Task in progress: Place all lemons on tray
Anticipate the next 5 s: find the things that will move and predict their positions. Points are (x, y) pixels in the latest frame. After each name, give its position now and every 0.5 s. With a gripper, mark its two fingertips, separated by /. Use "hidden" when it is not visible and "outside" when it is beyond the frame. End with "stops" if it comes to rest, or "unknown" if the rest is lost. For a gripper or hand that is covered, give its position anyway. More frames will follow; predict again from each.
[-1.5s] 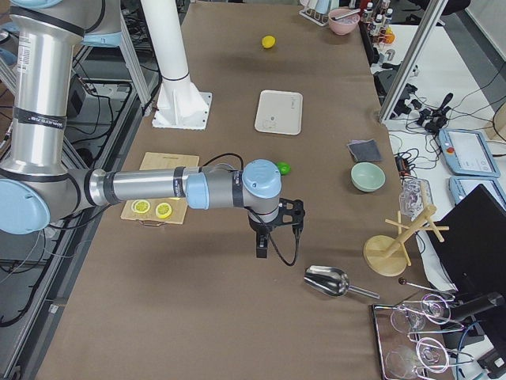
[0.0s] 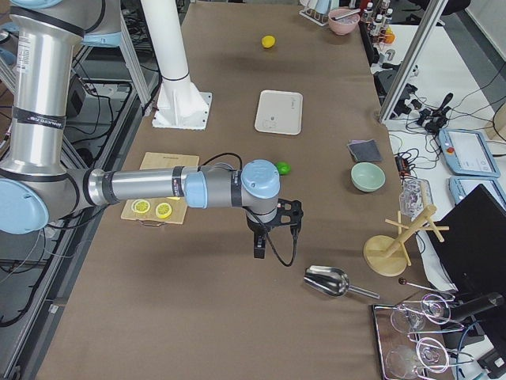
robot's left gripper: outside outside outside outside outside outside outside outside/(298, 2) (290, 10)/(294, 14) (276, 21)/(281, 26) (269, 30)/(275, 36)
robot's right gripper: (263, 225)/(261, 252) (263, 225)/(261, 252) (263, 226)/(261, 253) (264, 224)/(262, 252) (268, 217)/(266, 244) (280, 200)/(282, 226) (285, 184)/(290, 208) (289, 174)/(293, 196) (291, 157)/(292, 178) (289, 151)/(289, 171) (286, 150)/(285, 169)

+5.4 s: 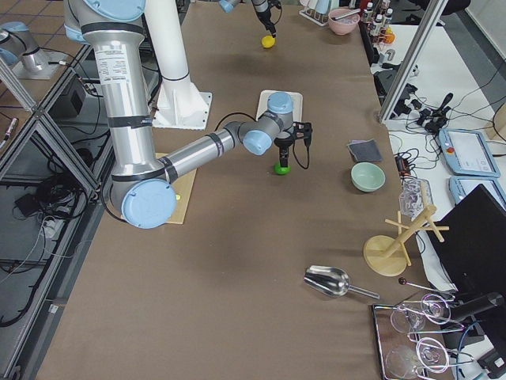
yellow lemon: (268, 42) (268, 42) (269, 43) (269, 43) (272, 43) (278, 40) (283, 46) (289, 61) (287, 74) (282, 85) hidden
green lime: (282, 168) (282, 168) (282, 168) (282, 168) (282, 168) (282, 168) (286, 160) (294, 144) (297, 132) (296, 122) (287, 115)
robot's left gripper: (266, 30)/(272, 37) (264, 33)/(270, 40) (265, 38)/(271, 45) (267, 43)/(271, 47) (267, 41)/(271, 46) (275, 37)/(280, 42) (283, 40)/(287, 45) (290, 55)/(293, 59) (285, 76)/(287, 81) (279, 89)/(281, 94) (278, 92)/(280, 99)
robot's right gripper: (286, 148)/(285, 166) (285, 148)/(285, 166) (285, 148)/(284, 166) (284, 154)/(284, 171) (282, 158)/(282, 174) (281, 161)/(281, 176) (284, 160)/(284, 169) (293, 142)/(294, 152) (299, 125)/(299, 135) (294, 117)/(295, 126) (286, 112)/(286, 121)

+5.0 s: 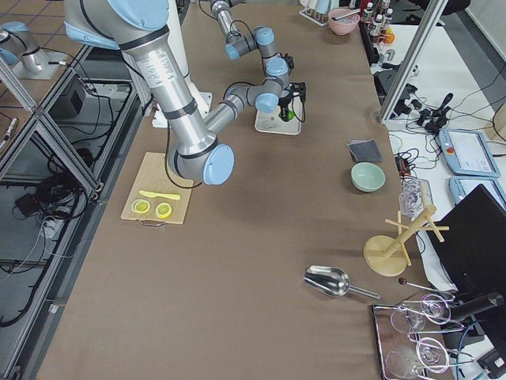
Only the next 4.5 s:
green lime: (287, 115) (283, 117) (280, 120) hidden hidden hidden (278, 121) stops
robot's left gripper: (278, 92)/(280, 99) (284, 84)/(285, 92) (295, 69)/(297, 75) (302, 55)/(302, 61) (304, 42)/(300, 50) (304, 37)/(300, 45) (299, 30)/(295, 38) (295, 8)/(291, 16) outside outside
robot's right gripper: (287, 112)/(287, 121) (281, 115)/(282, 123) (279, 115)/(278, 126) (289, 103)/(287, 119) (298, 117)/(302, 133) (306, 139)/(311, 156) (306, 167)/(312, 187) (292, 204)/(301, 227) (277, 235)/(284, 261) (262, 233)/(265, 261)

